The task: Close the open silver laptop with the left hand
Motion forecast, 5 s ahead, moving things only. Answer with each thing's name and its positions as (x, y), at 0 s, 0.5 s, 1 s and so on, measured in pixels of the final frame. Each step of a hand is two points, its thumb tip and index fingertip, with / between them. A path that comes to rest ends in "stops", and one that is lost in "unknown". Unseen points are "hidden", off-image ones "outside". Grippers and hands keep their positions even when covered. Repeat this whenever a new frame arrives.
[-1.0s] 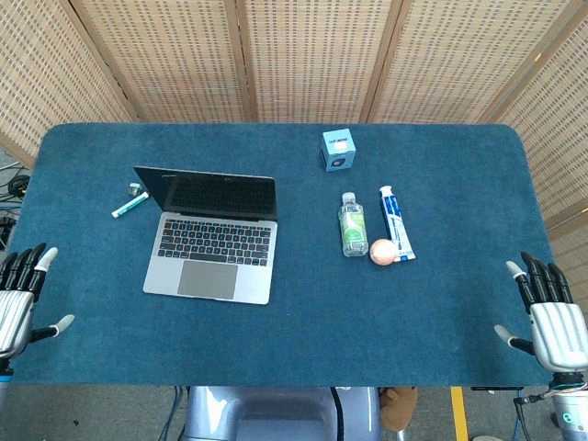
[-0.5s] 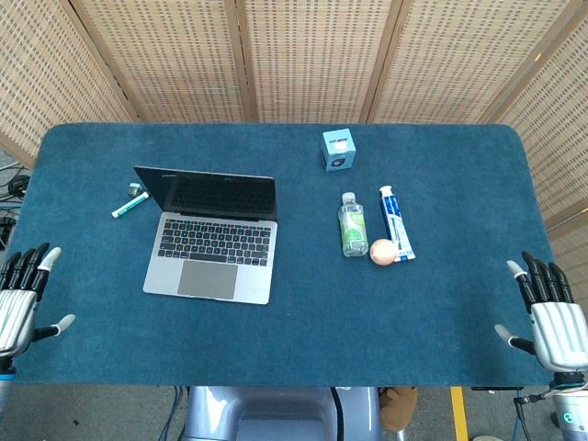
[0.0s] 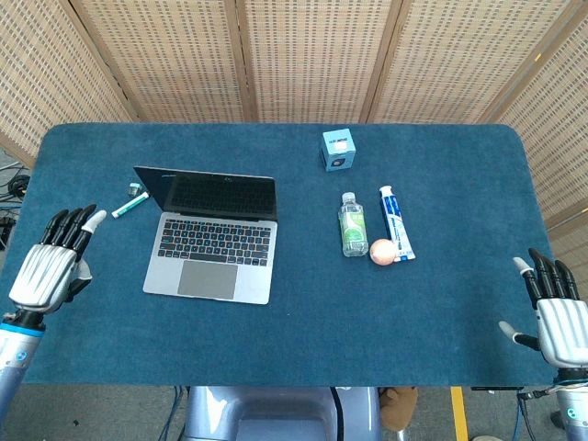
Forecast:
silver laptop: (213, 235) (213, 235) (213, 235) (213, 235) (212, 239) (212, 247) (212, 252) (212, 256) stops
left robot hand: (84, 267)/(103, 214) (150, 204)/(175, 160) (174, 192)/(197, 153) (175, 193)/(198, 161) (174, 198)/(195, 178) (164, 216)/(188, 198) (168, 238)/(193, 222) (174, 258)/(200, 242) (181, 272)/(204, 257) (187, 282)/(206, 269) (187, 283)/(206, 274)
right robot hand: (502, 324)/(516, 260) (507, 321)/(524, 256) (510, 320)/(527, 255) (511, 320)/(527, 255) (510, 320)/(527, 255) (508, 321)/(525, 256) stops

